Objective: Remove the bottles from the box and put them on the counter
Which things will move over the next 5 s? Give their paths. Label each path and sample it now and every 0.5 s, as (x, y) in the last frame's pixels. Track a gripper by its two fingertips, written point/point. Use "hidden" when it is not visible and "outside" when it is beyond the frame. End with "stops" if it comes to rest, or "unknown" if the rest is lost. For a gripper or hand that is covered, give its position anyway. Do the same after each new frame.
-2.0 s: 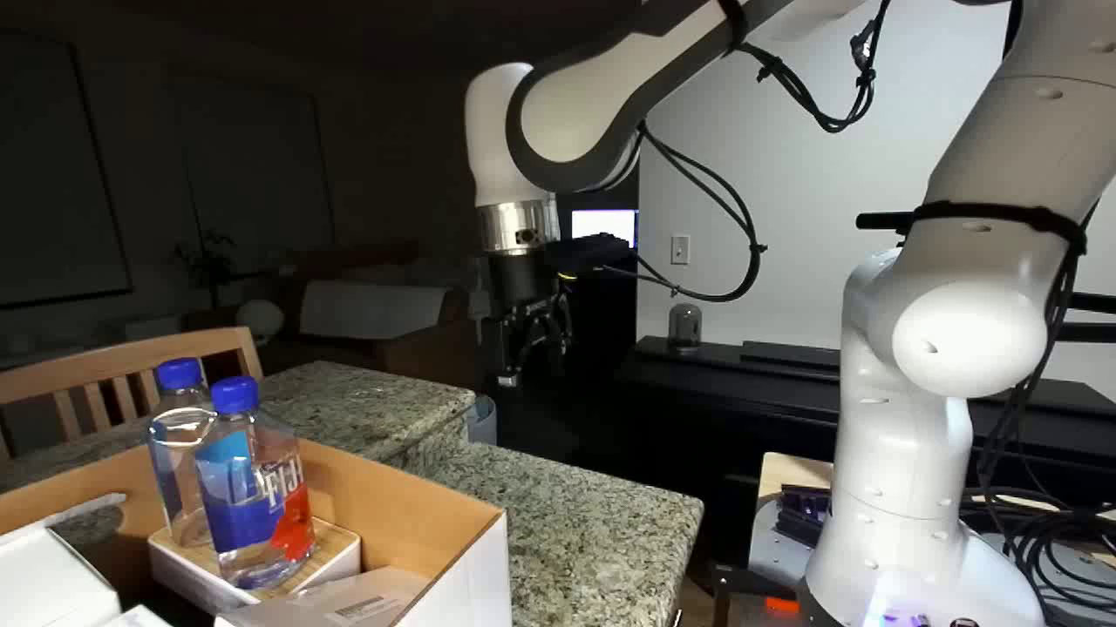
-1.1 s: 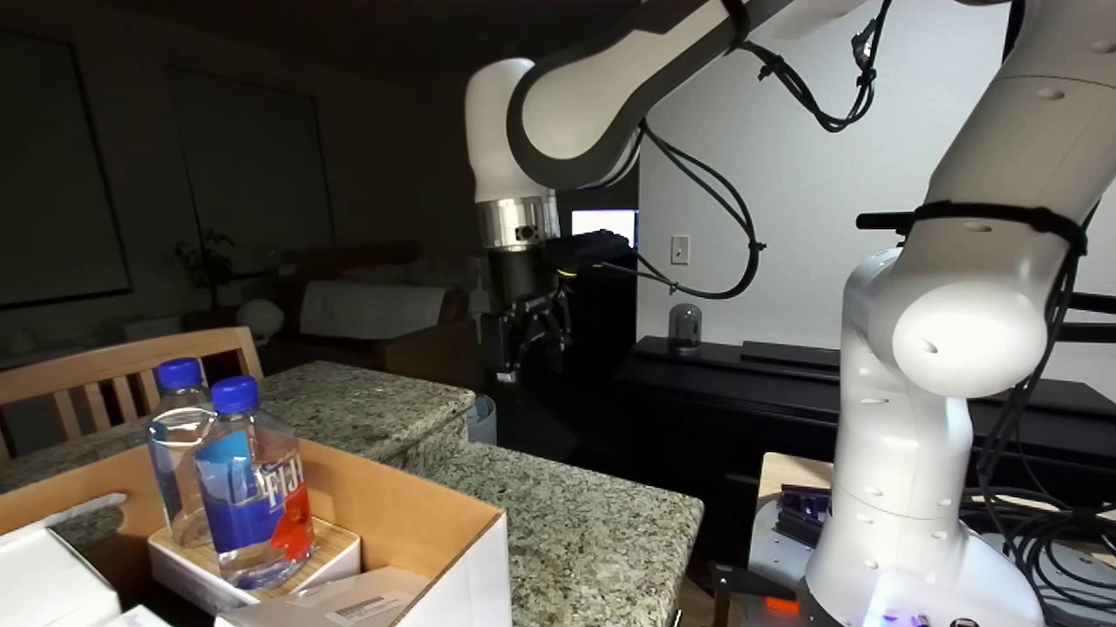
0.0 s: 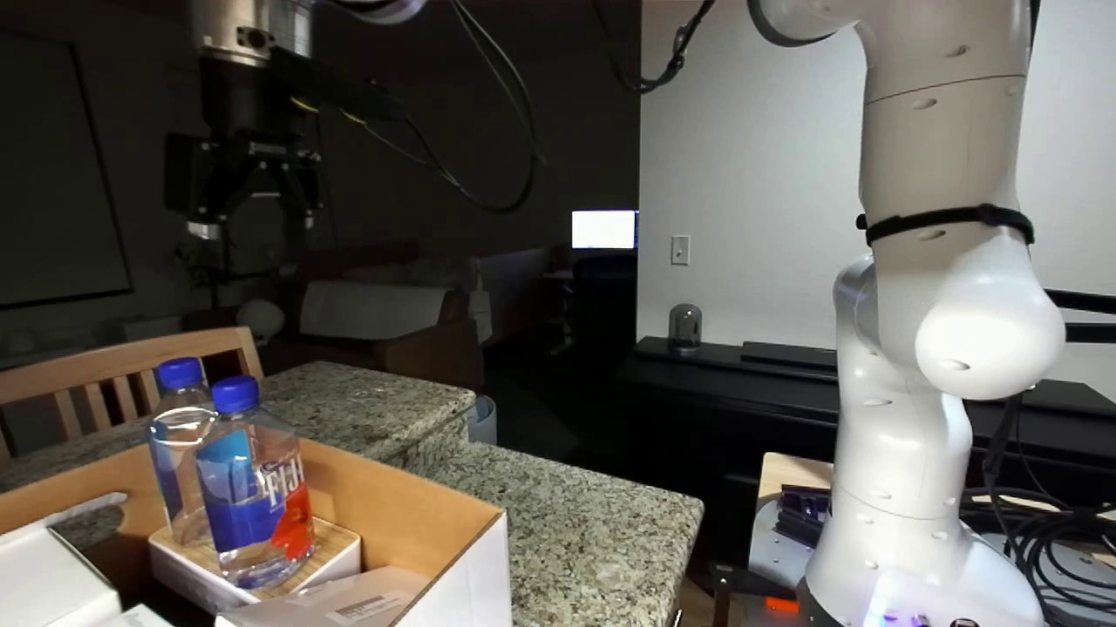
clear bottle with blue cap: (190, 458) (190, 458) (190, 458) (198, 456) (206, 449) (197, 414) (204, 353) (253, 303) (292, 274) (309, 306) (341, 346)
black two-finger gripper: (211, 270)/(302, 260) (105, 349)/(207, 321) (108, 404)/(199, 357) (146, 391)/(199, 362) (173, 378)/(202, 362) (160, 343)/(193, 328) (165, 283)/(201, 270) (221, 238)/(251, 228) (265, 214)/(291, 206) (282, 250)/(308, 241) (316, 293)/(340, 284)

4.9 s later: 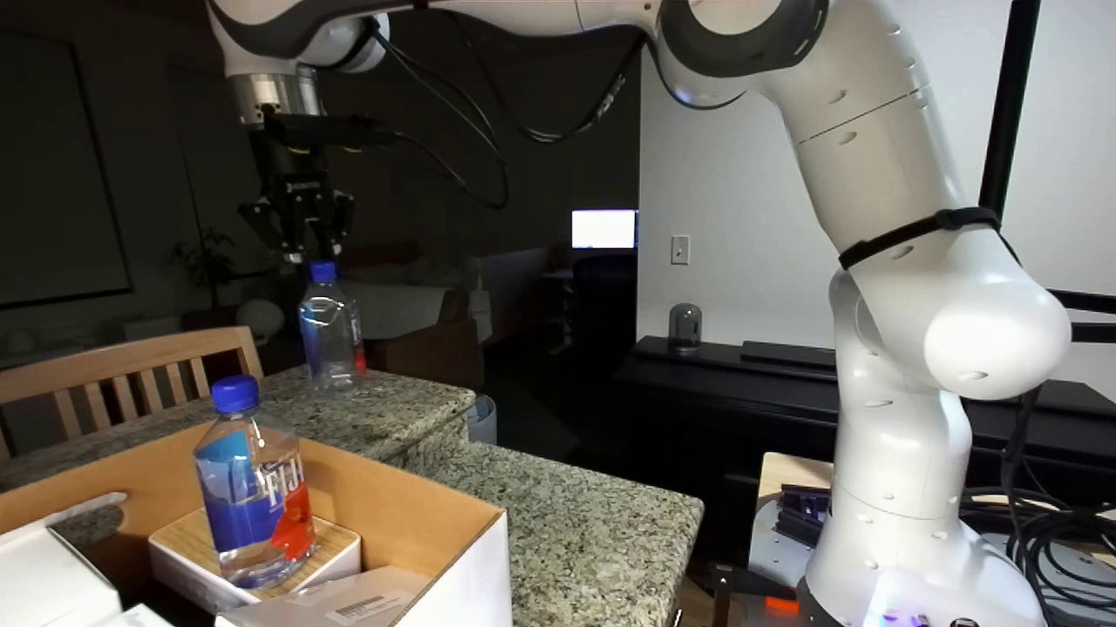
clear bottle with blue cap: (331, 333) (369, 384) (406, 435) (499, 508) (535, 531) (535, 521) (536, 522) (542, 532) stops
black two-finger gripper: (305, 279)/(330, 270) (346, 333)/(370, 323) (387, 387)/(410, 376) (480, 454)/(503, 444) (520, 474)/(541, 463) (521, 462)/(544, 451) (519, 462)/(546, 451) (504, 467)/(563, 448) (490, 466)/(557, 441) (395, 397)/(469, 368) (243, 322)/(339, 294)

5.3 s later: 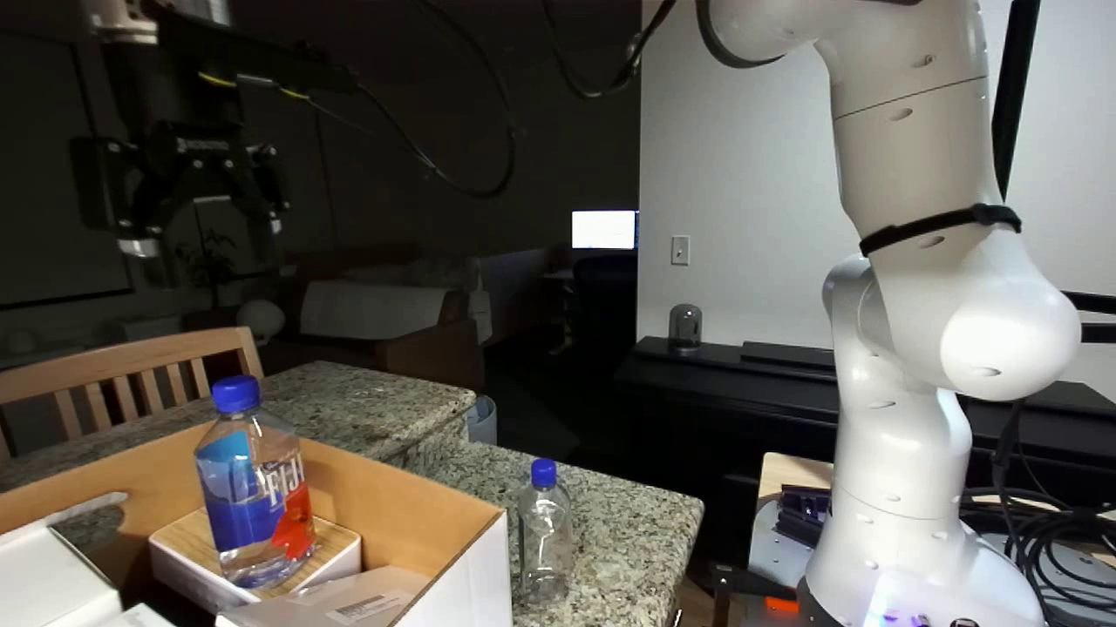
Fiji bottle with colourful label: (253, 488) (253, 488) (253, 488) (253, 488) (253, 488) (253, 488) (254, 488) (248, 468) (263, 393) (302, 279) (394, 286)
black two-finger gripper: (155, 287)/(267, 261) (108, 333)/(222, 298) (106, 353)/(221, 317) (105, 372)/(224, 334) (153, 396)/(258, 356) (196, 414)/(281, 376) (214, 410)/(261, 387) (213, 389)/(249, 373) (228, 315)/(263, 301) (266, 204)/(299, 194) (361, 218)/(390, 208)

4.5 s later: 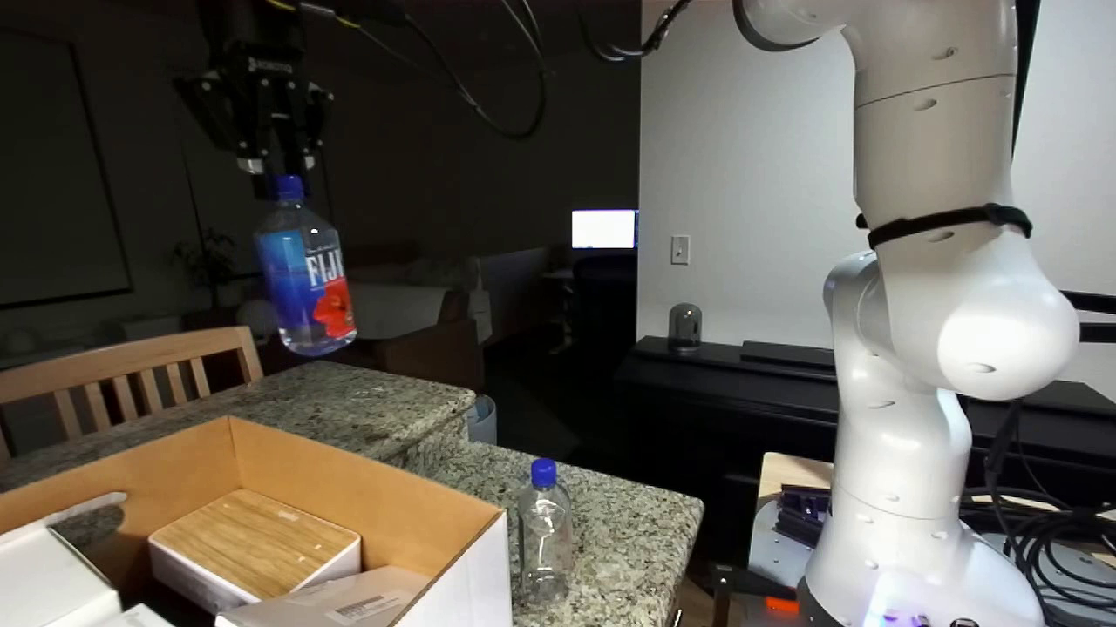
Fiji bottle with colourful label: (305, 272) (400, 287) (495, 303) (563, 348) (586, 374) (601, 391) (586, 411) (570, 432) (568, 459) (574, 468) (580, 481)
black two-finger gripper: (269, 197)/(302, 186) (367, 220)/(397, 209) (466, 243)/(491, 232) (536, 293)/(562, 282) (561, 319)/(586, 308) (576, 335)/(601, 323) (564, 358)/(588, 347) (551, 382)/(574, 371) (555, 407)/(580, 398) (561, 413)/(585, 406) (551, 420)/(593, 409)

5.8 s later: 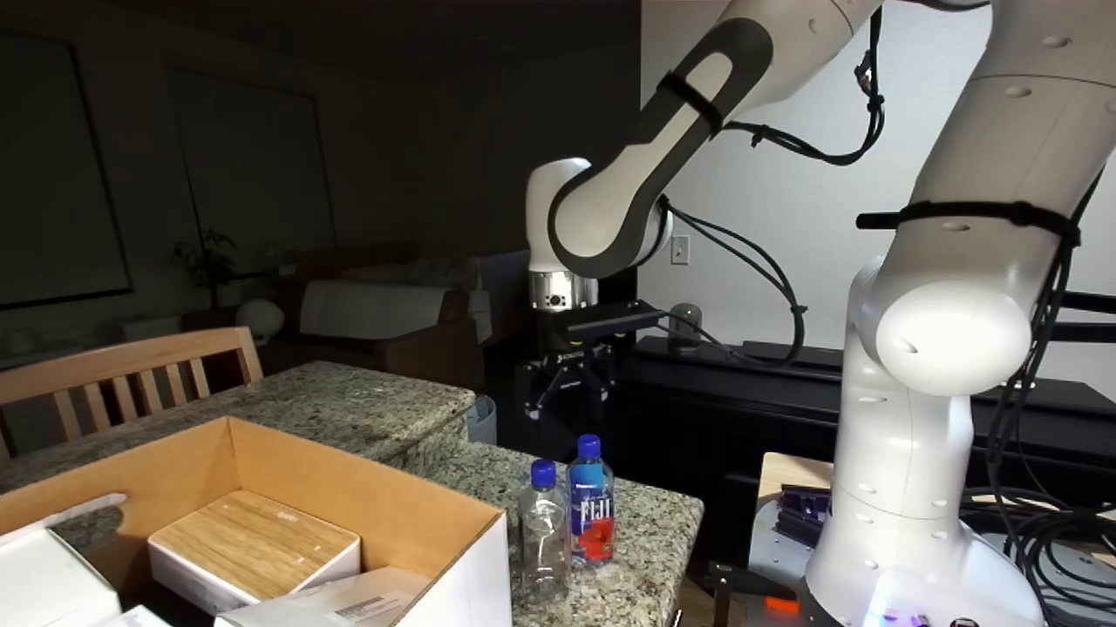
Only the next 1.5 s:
black two-finger gripper: (535, 432)/(605, 415) (551, 390)/(619, 374) (573, 341)/(633, 318) (579, 329)/(621, 298)

